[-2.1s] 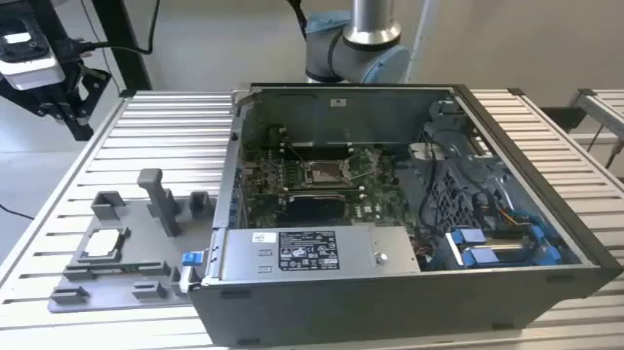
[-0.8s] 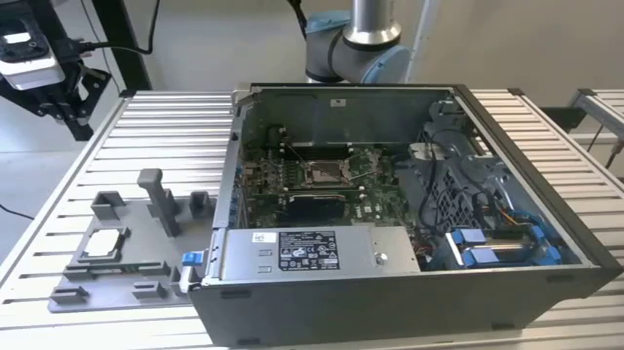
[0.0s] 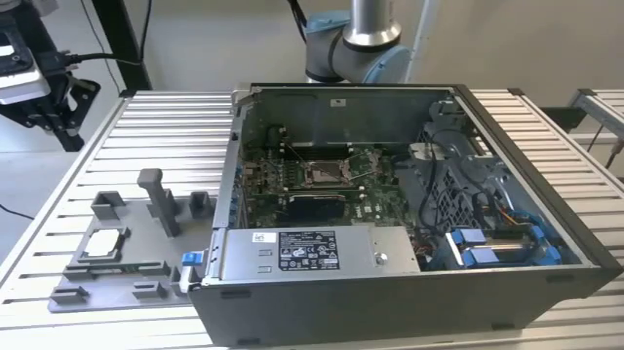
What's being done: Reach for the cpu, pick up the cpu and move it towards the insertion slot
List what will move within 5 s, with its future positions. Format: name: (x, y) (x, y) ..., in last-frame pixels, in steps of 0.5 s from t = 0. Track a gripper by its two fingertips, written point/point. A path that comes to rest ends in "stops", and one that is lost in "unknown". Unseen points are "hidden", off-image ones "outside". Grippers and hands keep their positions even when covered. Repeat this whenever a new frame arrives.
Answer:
gripper: (72, 142)/(72, 142) (66, 149)/(66, 149) (62, 153)/(62, 153) (62, 153)/(62, 153) (93, 146)/(21, 146) (93, 146)/(21, 146) (93, 146)/(21, 146) (93, 146)/(21, 146) (94, 149)/(23, 150) (96, 154)/(26, 155) (98, 160)/(29, 161)

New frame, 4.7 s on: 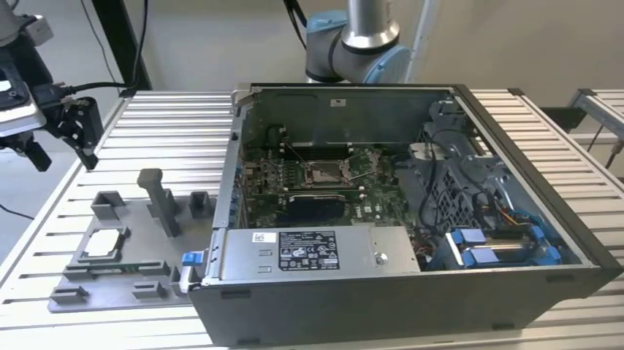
gripper: (97, 156)/(28, 157) (99, 163)/(30, 164) (100, 169)/(32, 170) (102, 173)/(35, 174) (104, 178)/(38, 179) (107, 182)/(42, 183) (109, 186)/(45, 187) (111, 190)/(47, 192) (112, 196)/(49, 198) (113, 202)/(51, 204) (114, 208)/(52, 210)

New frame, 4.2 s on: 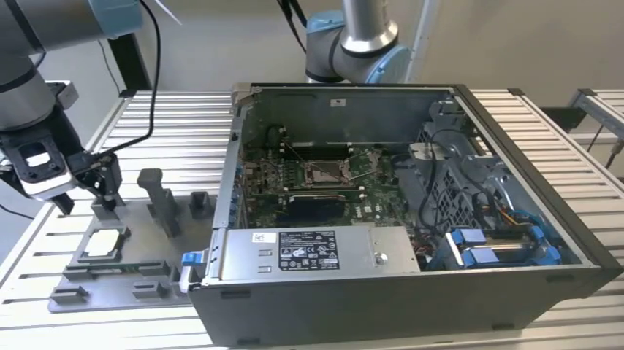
gripper: (112, 198)/(50, 200) (113, 204)/(51, 206) (114, 210)/(53, 213) (116, 215)/(55, 217) (117, 219)/(57, 221) (117, 222)/(57, 225) (117, 225)/(58, 227) (119, 228)/(60, 230) stops

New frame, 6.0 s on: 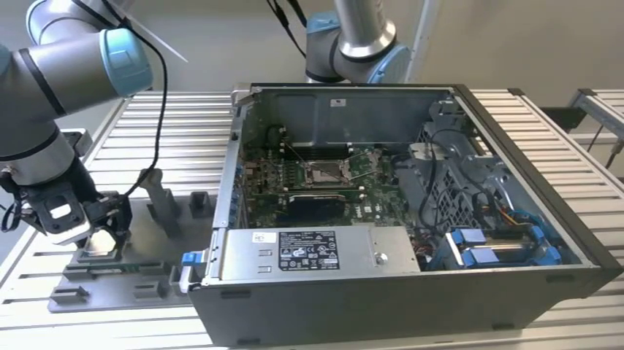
silver square CPU chip: (102, 242) (102, 242) (100, 240) (97, 235) (90, 226) (83, 216) (75, 206) (66, 196) (57, 185) (48, 175) (39, 164)
gripper: (109, 234)/(76, 236) (95, 237)/(95, 237) (94, 237)/(94, 237) (90, 231)/(90, 231) (85, 222)/(85, 222) (79, 214)/(79, 214) (73, 204)/(73, 204) (66, 194)/(66, 194) (59, 183)/(59, 183) (52, 172)/(52, 172) (44, 159)/(44, 159)

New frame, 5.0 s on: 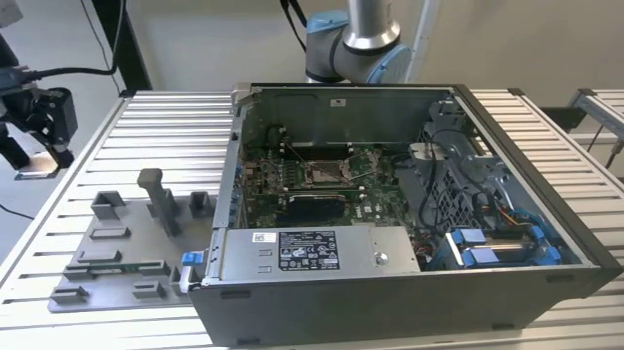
silver square CPU chip: (39, 164) (28, 151) (17, 136) (9, 123) (16, 123) (28, 122) (52, 122) (74, 122) (95, 122) (116, 121) (138, 121)
gripper: (44, 159)/(44, 159) (35, 146)/(35, 146) (26, 131)/(26, 131) (18, 119)/(18, 119) (22, 119)/(22, 119) (44, 120)/(44, 120) (65, 120)/(65, 120) (87, 120)/(87, 120) (108, 121)/(108, 121) (129, 121)/(129, 121) (149, 122)/(149, 122)

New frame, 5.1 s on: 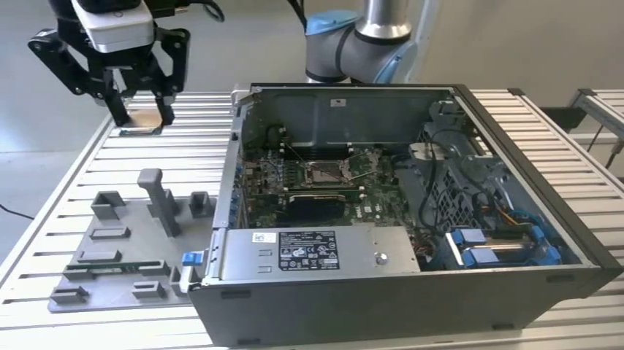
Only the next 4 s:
silver square CPU chip: (142, 121) (166, 121) (187, 122) (206, 123) (226, 124) (245, 125) (263, 124) (282, 122) (300, 120)
gripper: (153, 123)/(153, 123) (173, 124)/(173, 124) (193, 125)/(193, 125) (213, 126)/(213, 126) (232, 128)/(232, 128) (251, 130)/(251, 130) (269, 131)/(269, 131) (287, 130)/(287, 130) (299, 126)/(299, 126)

